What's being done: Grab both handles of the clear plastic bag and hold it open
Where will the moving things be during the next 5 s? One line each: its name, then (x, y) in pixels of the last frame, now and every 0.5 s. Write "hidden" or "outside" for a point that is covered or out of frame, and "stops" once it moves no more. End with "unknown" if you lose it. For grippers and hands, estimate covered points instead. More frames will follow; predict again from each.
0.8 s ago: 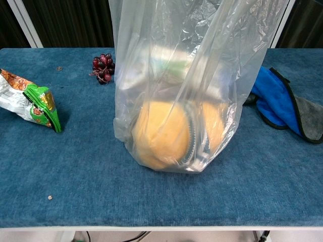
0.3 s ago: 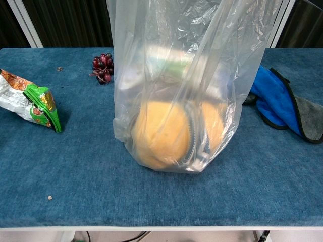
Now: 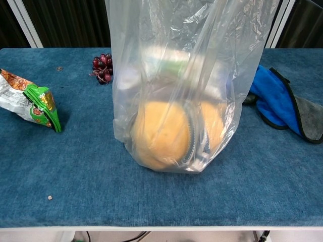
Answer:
clear plastic bag with groceries: (184, 76) (180, 75) (180, 75) (181, 75) (179, 75) (180, 75) (178, 76) (177, 76) (179, 76) (179, 77) (178, 79)

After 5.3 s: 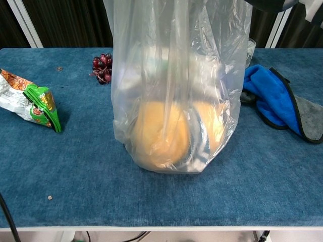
clear plastic bag with groceries: (177, 79) (175, 80) (176, 81) (177, 80) (177, 80) (177, 79) (177, 81) (175, 83) (176, 81) (183, 75) (198, 72)

